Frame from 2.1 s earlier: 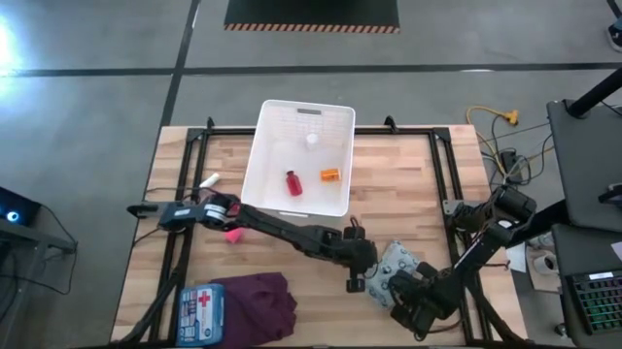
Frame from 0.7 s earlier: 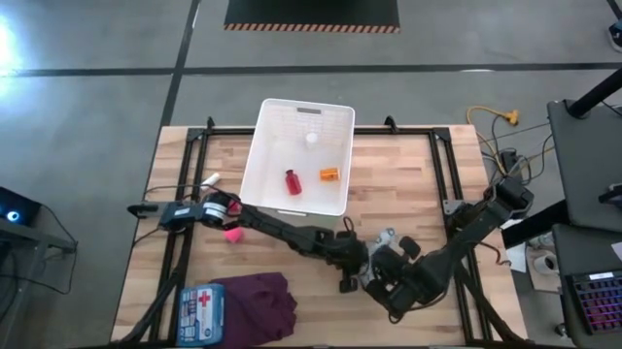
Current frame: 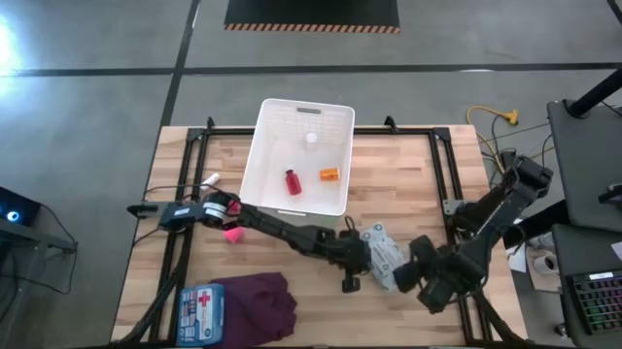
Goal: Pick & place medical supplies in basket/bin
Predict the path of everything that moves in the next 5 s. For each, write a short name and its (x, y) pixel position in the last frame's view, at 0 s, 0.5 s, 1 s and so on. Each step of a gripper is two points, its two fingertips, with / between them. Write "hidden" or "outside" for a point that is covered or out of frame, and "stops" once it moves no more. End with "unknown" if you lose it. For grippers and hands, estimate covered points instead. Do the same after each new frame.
grey patterned pouch: (383, 258) (386, 257) (383, 257) (382, 254) (383, 251) (377, 250) (373, 244) (368, 239) (335, 215) (295, 187) (287, 181)
small red bottle: (293, 183) (293, 183) (293, 183) (293, 182) (292, 180) (290, 178) (287, 178) (285, 178) hidden hidden (272, 174)
robot's left gripper: (368, 267)/(368, 267) (369, 270)/(369, 271) (366, 260)/(366, 260) (364, 255)/(364, 256) (362, 255)/(362, 255) (353, 256)/(353, 257) (357, 256)/(357, 256) (353, 249)/(353, 249) (281, 188)/(282, 188) (237, 164)/(248, 175) (206, 150)/(216, 154)
robot's right gripper: (402, 269)/(412, 264) (403, 248)/(412, 247) (392, 248)/(399, 247) (392, 250)/(399, 248) (392, 245)/(399, 244) (381, 244)/(387, 243) (367, 253)/(374, 247) (368, 247)/(372, 242) (346, 175)/(350, 169) (300, 154)/(313, 146) (323, 162)/(337, 150)

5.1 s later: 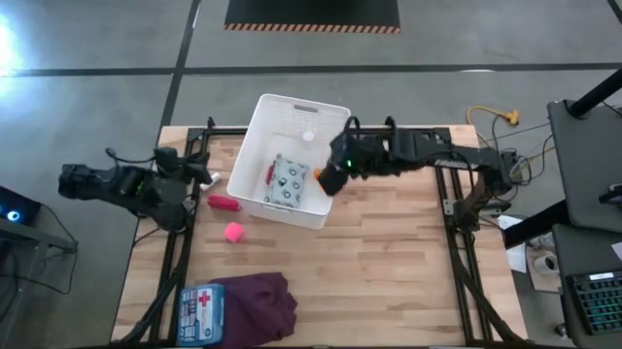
grey patterned pouch: (287, 181) (289, 181) (313, 183) stops
white plastic basket: (290, 158) (294, 158) (318, 159) stops
small red bottle: (272, 174) (274, 174) (290, 175) stops
orange pill bottle: (322, 173) (326, 174) (342, 171) stops
robot's left gripper: (207, 153)/(213, 154) (244, 168)/(245, 168) (258, 159)/(258, 159) (229, 199)/(235, 204) (233, 222)/(240, 222) (214, 251)/(222, 257) (191, 291)/(194, 302) (189, 303)/(196, 311) (190, 297)/(195, 307) (216, 287)/(220, 296) (229, 249)/(233, 259)
robot's right gripper: (326, 168)/(338, 158) (342, 191)/(346, 188) (355, 216)/(357, 214) (362, 226)/(370, 217) (375, 234)/(385, 226) (354, 246)/(361, 237) (296, 260)/(302, 252) (251, 287)/(258, 281) (226, 307)/(234, 305) (254, 279)/(264, 274) (270, 264)/(281, 258)

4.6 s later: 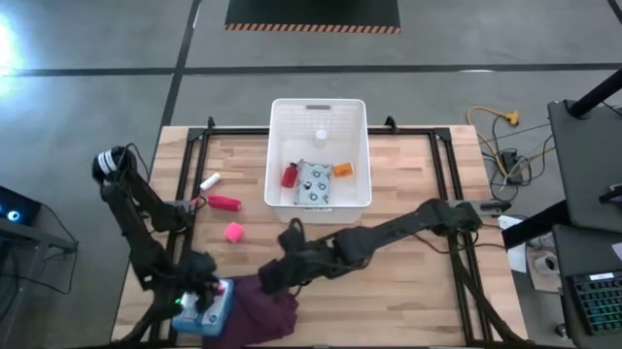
blue first aid kit: (203, 306) (202, 308) (200, 309) (202, 293) (207, 266) (211, 249) (212, 248) (215, 246) (223, 241) (231, 237) (235, 234)
pink cube: (233, 232) (233, 232) (233, 232) (235, 229) (237, 224) (239, 220) (240, 219) (241, 216) (244, 210) (247, 203) (248, 200)
robot's left gripper: (220, 278)/(225, 288) (225, 253)/(228, 263) (190, 340)/(190, 342) outside (206, 335)/(206, 335) (201, 285)/(201, 285) (203, 262)/(206, 269) (177, 244)/(182, 249) (185, 245)/(189, 249) (224, 253)/(228, 258) (268, 240)/(271, 245)
robot's right gripper: (264, 272)/(274, 266) (270, 265)/(281, 259) (274, 265)/(284, 259) (277, 266)/(287, 259) (280, 268)/(290, 261) (281, 267)/(291, 260) (281, 267)/(291, 260) (284, 263)/(294, 256) (284, 263)/(294, 255) (284, 264)/(294, 256) (285, 259)/(295, 251)

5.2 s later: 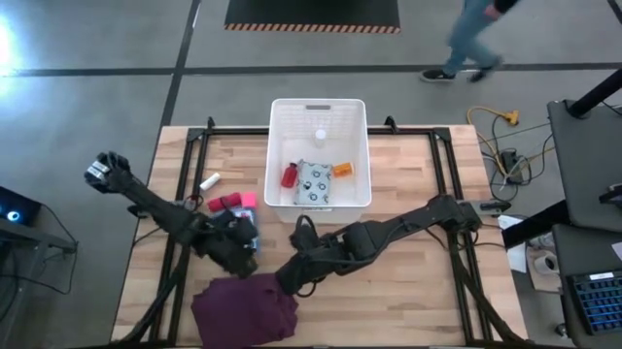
blue first aid kit: (236, 233) (236, 234) (236, 234) (238, 233) (239, 234) (239, 235) (241, 235) (243, 239) (254, 244) (269, 245) (271, 244)
robot's left gripper: (254, 242)/(257, 248) (205, 244)/(210, 249) (211, 231)/(217, 234) (223, 245)/(229, 247) (219, 237)/(224, 238) (214, 244)/(214, 244) (227, 239)/(227, 239) (227, 245)/(227, 245) (226, 248)/(226, 248) (230, 253)/(230, 253) (243, 247)/(243, 247)
robot's right gripper: (286, 269)/(296, 261) (278, 276)/(287, 267) (262, 268)/(271, 263) (269, 262)/(278, 256) (293, 260)/(299, 251) (278, 260)/(284, 252) (272, 251)/(275, 248) (267, 243)/(269, 240) (257, 249)/(259, 246) (252, 251)/(254, 248) (282, 245)/(286, 239)

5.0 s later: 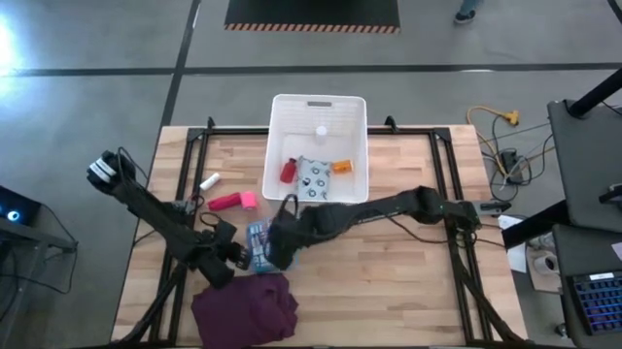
blue first aid kit: (271, 244) (268, 246) (266, 247) (262, 250) (258, 256) (260, 260) (262, 259) stops
robot's left gripper: (243, 247)/(243, 247) (256, 245)/(256, 245) (248, 251)/(248, 251) (246, 251)/(246, 251) (240, 264)/(240, 264) (244, 264)/(244, 264) (245, 261)/(245, 261) (246, 260)/(246, 260) (249, 258)/(249, 258) (253, 255)/(253, 255) (256, 255)/(256, 255)
robot's right gripper: (282, 245)/(286, 239) (298, 265)/(308, 258) (297, 253)/(305, 252) (281, 261)/(288, 261) (281, 260)/(290, 258) (271, 252)/(279, 247) (272, 266)/(280, 262) (290, 252)/(291, 252) (287, 252)/(287, 252) (286, 255)/(286, 255) (288, 261)/(288, 261)

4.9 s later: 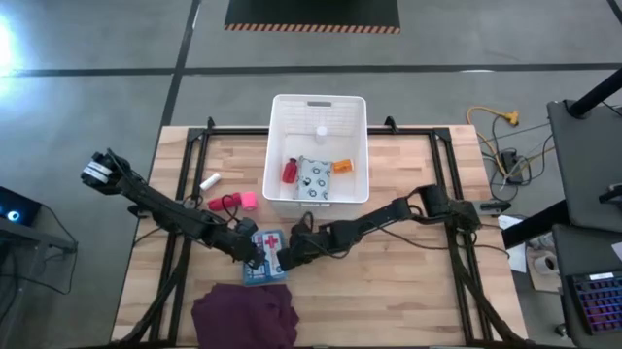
blue first aid kit: (264, 257) (264, 257) (264, 255) (264, 250) (262, 247) (260, 245) (259, 247) (259, 245) (258, 238) (257, 241) (258, 248)
robot's left gripper: (256, 254)/(256, 254) (255, 255)/(255, 255) (256, 256)/(256, 256) (247, 232)/(248, 234) (240, 246)/(244, 248) (234, 254)/(237, 256) (231, 257)/(234, 259) (232, 245)/(235, 247) (235, 240)/(238, 242) (233, 245)/(236, 248) (229, 251)/(232, 253)
robot's right gripper: (289, 259)/(289, 259) (301, 245)/(301, 245) (289, 248)/(289, 247) (287, 243)/(290, 242) (291, 249)/(298, 244) (284, 256)/(291, 251) (281, 254)/(288, 250) (275, 255)/(281, 250) (277, 254)/(287, 245) (273, 249)/(282, 246) (274, 247)/(285, 245)

